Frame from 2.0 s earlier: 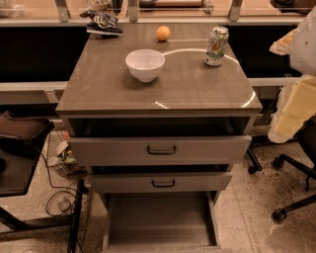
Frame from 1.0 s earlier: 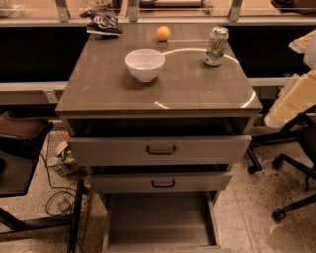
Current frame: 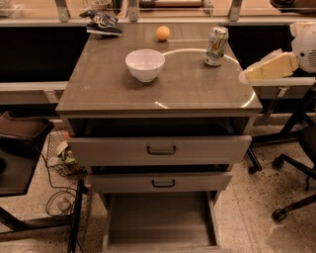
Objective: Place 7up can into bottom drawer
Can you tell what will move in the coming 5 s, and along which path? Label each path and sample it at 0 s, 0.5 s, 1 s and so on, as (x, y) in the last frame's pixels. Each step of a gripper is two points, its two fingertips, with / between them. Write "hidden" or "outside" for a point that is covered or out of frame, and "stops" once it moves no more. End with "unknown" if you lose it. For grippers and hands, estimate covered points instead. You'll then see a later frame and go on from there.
7up can: (217, 46) (217, 46) (217, 46) (217, 46) (217, 46) (217, 46) (217, 46) (216, 46) (214, 46) (212, 46) (209, 46)
robot gripper with yellow fingers: (241, 79)/(246, 71) (234, 75)/(241, 67) (219, 66)/(227, 59) (210, 59)/(218, 53) (212, 57)/(219, 52) (212, 54)/(219, 50) (207, 49)/(215, 45) (202, 50)/(210, 46) (201, 48)/(212, 43) (200, 46)/(214, 40) (198, 45)/(212, 40)

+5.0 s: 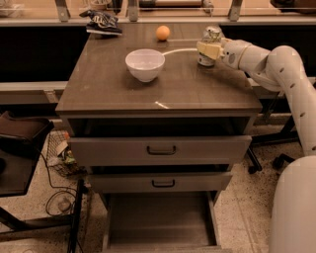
7up can: (209, 46) (212, 44) (225, 37) (257, 29) (273, 31) (281, 63) (286, 106) (276, 125) (266, 143) (258, 162) (255, 184)
robot gripper with yellow fingers: (198, 45)/(212, 40) (201, 44)/(215, 38) (212, 36)/(227, 31) (242, 29)/(258, 23) (255, 31)/(276, 24) (262, 65)/(283, 54) (269, 109)/(288, 96) (260, 126)/(277, 115) (251, 144)/(267, 133) (245, 164)/(259, 152) (244, 191)/(257, 174)

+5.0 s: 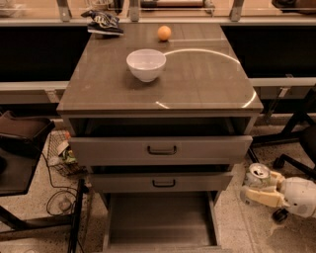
7up can: (255, 184) (241, 209) (235, 212) (220, 213) (187, 215) (177, 219) (172, 221) (169, 219) (166, 217) (159, 216) (155, 217)
robot gripper with yellow fingers: (244, 191)/(257, 174) (232, 215)/(243, 197) (225, 219)/(236, 200) (211, 219)/(221, 201) (180, 222)/(187, 206) (168, 225)/(176, 208) (163, 227)/(171, 211) (160, 225)/(168, 209) (157, 223)/(165, 208) (151, 222)/(158, 206) (146, 223)/(154, 207)

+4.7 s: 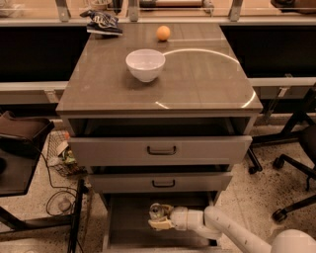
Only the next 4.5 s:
7up can: (157, 216) (153, 218) (149, 218) (145, 218) (142, 218) (138, 217) (135, 216) (133, 215) stops
robot gripper with yellow fingers: (149, 222)/(157, 207) (145, 223)/(152, 208) (141, 224)/(148, 208) (137, 224)/(144, 209) (134, 224)/(141, 209) (130, 223)/(138, 208) (127, 222)/(134, 208) (125, 222)/(132, 207) stops

